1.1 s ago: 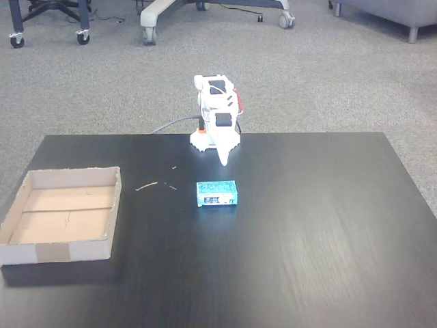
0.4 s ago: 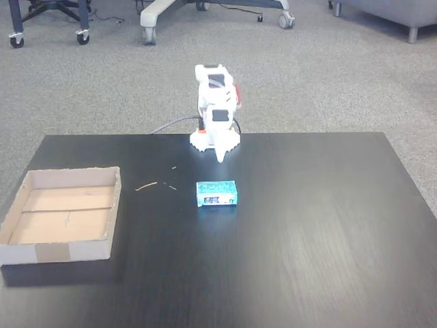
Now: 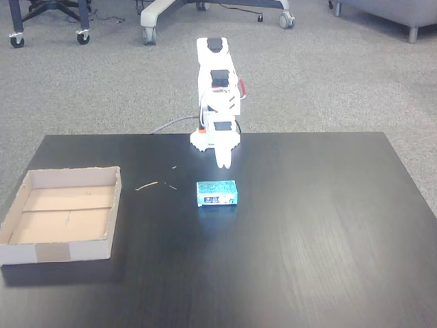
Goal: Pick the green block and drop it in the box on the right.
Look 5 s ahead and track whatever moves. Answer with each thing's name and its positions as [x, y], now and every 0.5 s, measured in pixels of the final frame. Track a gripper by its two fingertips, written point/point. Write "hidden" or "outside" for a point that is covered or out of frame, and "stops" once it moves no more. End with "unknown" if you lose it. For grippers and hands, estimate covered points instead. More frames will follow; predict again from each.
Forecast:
green tissue pack block: [217, 193] [216, 192] [214, 187] [113, 142] [56, 205] [55, 210] stops
white robot gripper: [227, 167]/[221, 167] [230, 194]/[221, 179] [222, 197]/[220, 184] [111, 141]/[127, 141] [77, 158]/[101, 167] [203, 128]/[206, 129] [218, 165]/[218, 163] stops

